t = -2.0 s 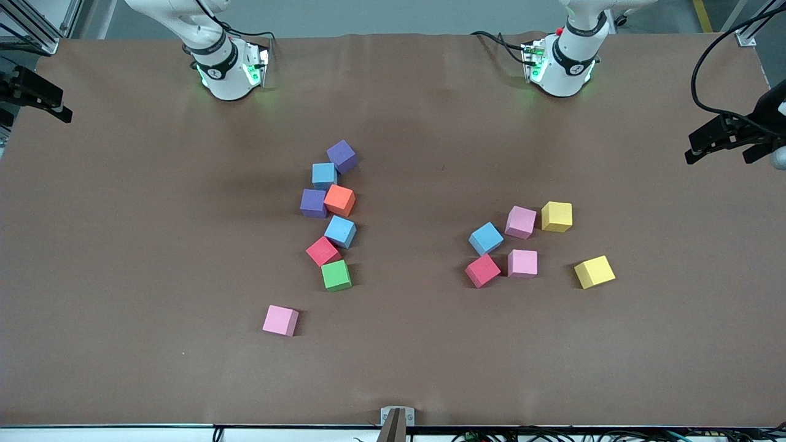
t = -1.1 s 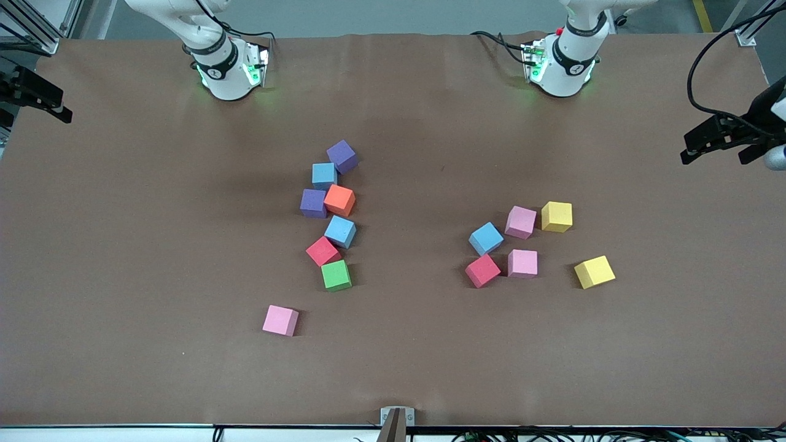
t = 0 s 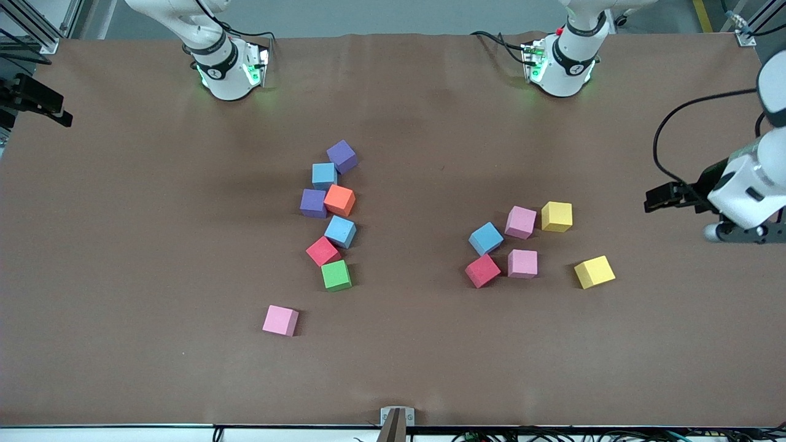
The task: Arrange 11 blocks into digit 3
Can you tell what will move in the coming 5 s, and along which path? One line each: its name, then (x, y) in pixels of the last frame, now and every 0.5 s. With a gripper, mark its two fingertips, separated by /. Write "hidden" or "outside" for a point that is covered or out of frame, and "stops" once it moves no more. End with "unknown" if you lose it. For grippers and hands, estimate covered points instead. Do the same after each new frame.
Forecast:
yellow block: (556, 216) (556, 216) (556, 216) (556, 216) (556, 216) (555, 216) (556, 216) (551, 209) (536, 186) (496, 166) hidden
robot's left gripper: (648, 208)/(695, 208) (634, 222)/(677, 221) (599, 240)/(637, 238) (556, 243)/(589, 240) (547, 231)/(580, 231) (547, 223)/(579, 222) (549, 221)/(575, 220) (546, 215)/(565, 214) (538, 186)/(559, 186) (471, 170)/(491, 169) (412, 169)/(430, 168)
robot's right gripper: (17, 123)/(70, 122) (32, 182)/(81, 183) (24, 218)/(70, 222) (75, 215)/(114, 231) (127, 213)/(157, 237) (173, 195)/(197, 222) (192, 170)/(214, 196) (221, 160)/(241, 186) (271, 148)/(288, 174) (304, 147)/(321, 170) (321, 149)/(339, 171)

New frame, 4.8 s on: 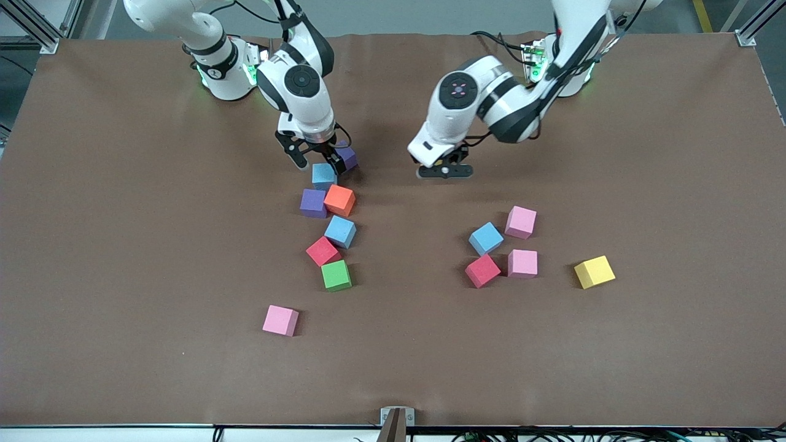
purple block: (341, 156) (341, 156) (341, 156) (342, 156) (344, 159) (350, 165) (357, 174) (362, 178) stops
robot's left gripper: (426, 166)/(444, 165) (385, 174)/(403, 173) (381, 174)/(398, 173) (384, 173)/(404, 171) (385, 168)/(418, 165) (436, 207)/(472, 200) (490, 262)/(522, 247) (487, 293)/(514, 277) (481, 296)/(508, 280) (476, 295)/(502, 276) (476, 289)/(501, 270)
robot's right gripper: (319, 150)/(337, 172) (323, 148)/(340, 169) (328, 148)/(342, 165) (331, 150)/(341, 163) (332, 150)/(340, 164) (339, 157)/(345, 173) (348, 168)/(352, 183) (352, 171)/(356, 187) (355, 172)/(359, 189) stops

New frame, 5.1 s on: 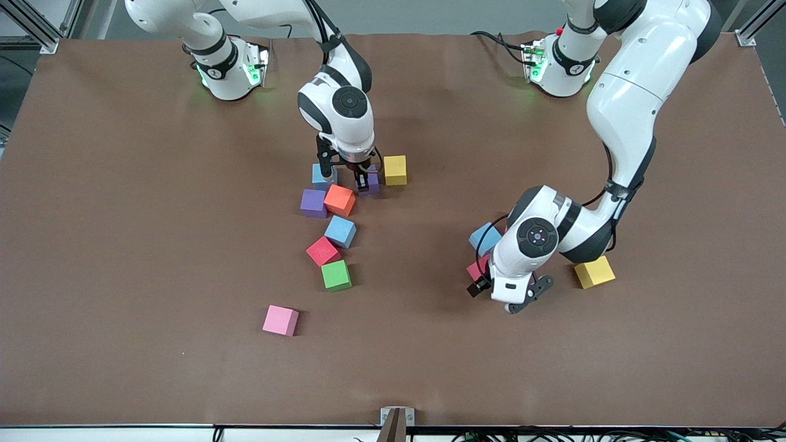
red block: (483, 270) (481, 270) (480, 270) (480, 270) (480, 270) (480, 270) (478, 271) (470, 259) (454, 232) (448, 215) (442, 208)
robot's left gripper: (477, 290)/(502, 270) (483, 291)/(508, 271) (479, 284)/(505, 265) (479, 283)/(504, 263) (476, 283)/(500, 263) (479, 281)/(496, 266) (479, 283)/(493, 270) (468, 276)/(482, 263) (453, 240)/(466, 225) (451, 223)/(459, 206) (447, 219)/(452, 201)
robot's right gripper: (359, 172)/(362, 188) (362, 171)/(365, 187) (364, 169)/(367, 185) (364, 169)/(367, 185) (365, 167)/(368, 183) (366, 165)/(369, 181) (366, 165)/(369, 181) (366, 165)/(369, 181) (366, 165)/(369, 181) (364, 157)/(370, 183) (363, 157)/(370, 183)

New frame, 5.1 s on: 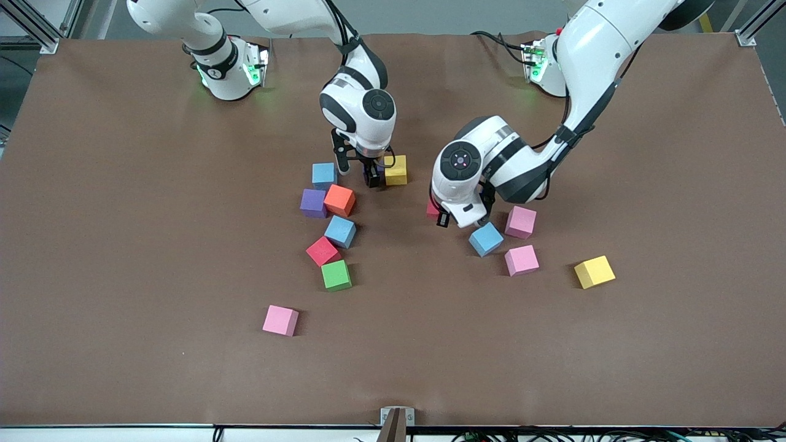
red block: (440, 206) (430, 199) (425, 192) (424, 186) (421, 180) stops
robot's left gripper: (444, 217)/(448, 199) (434, 207)/(436, 190) (431, 201)/(432, 184) (430, 194)/(431, 178) (427, 189)/(429, 172) (424, 186)/(426, 169) (420, 185)/(422, 169) (420, 186)/(421, 169) (419, 186)/(420, 170) (421, 192)/(424, 165) (427, 179)/(433, 150)
robot's right gripper: (362, 156)/(369, 182) (365, 157)/(372, 184) (366, 158)/(373, 185) (367, 162)/(372, 187) (367, 166)/(372, 186) (367, 163)/(373, 187) (367, 160)/(373, 188) (366, 157)/(372, 185) (359, 149)/(368, 177) (335, 161)/(351, 188) (334, 182)/(357, 202)

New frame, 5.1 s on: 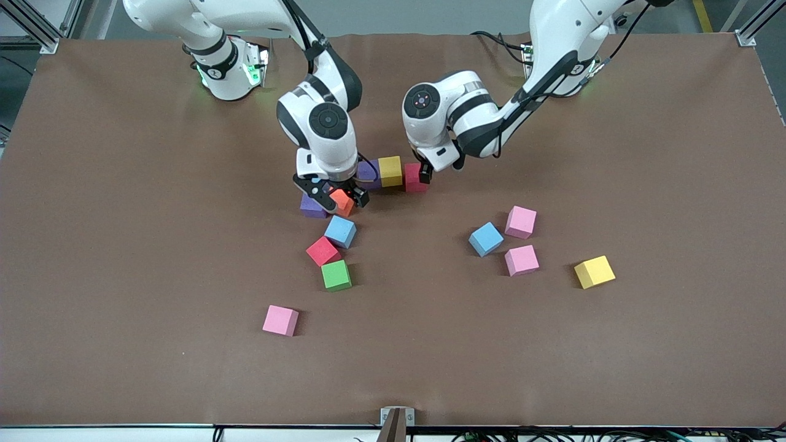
orange block: (339, 200) (340, 202) (340, 203) (345, 199) (350, 196) (349, 199) (351, 206) (357, 210) (363, 211) (363, 209) (368, 202)
robot's left gripper: (428, 177)/(434, 148) (446, 177)/(459, 148) (473, 217)/(497, 191) (494, 252)/(524, 234) (497, 265)/(527, 249) (492, 264)/(521, 247) (485, 260)/(511, 239) (483, 251)/(510, 232) stops
robot's right gripper: (333, 184)/(357, 203) (318, 193)/(345, 208) (322, 194)/(349, 208) (331, 188)/(358, 200) (335, 188)/(357, 198) (338, 191)/(354, 198) (340, 200)/(357, 206) (343, 206)/(361, 210) (354, 210)/(372, 212) (352, 207)/(370, 209) (357, 200)/(375, 201)

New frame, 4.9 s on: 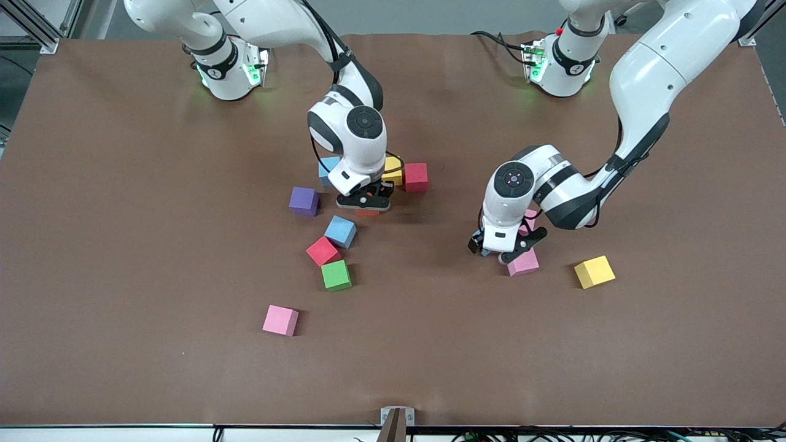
light blue block: (488, 239) (488, 239) (488, 239) (490, 243) (483, 238) (481, 235) (488, 240) (498, 246) (506, 244) (516, 244) (540, 257)
robot's left gripper: (481, 249)/(506, 230) (484, 248)/(503, 233) (486, 247)/(501, 236) (488, 250)/(503, 239) (482, 245)/(497, 232) (485, 243)/(497, 228) (493, 249)/(504, 232) (503, 255)/(514, 238) (510, 251)/(521, 234) (519, 254)/(534, 238) (539, 265)/(558, 252)

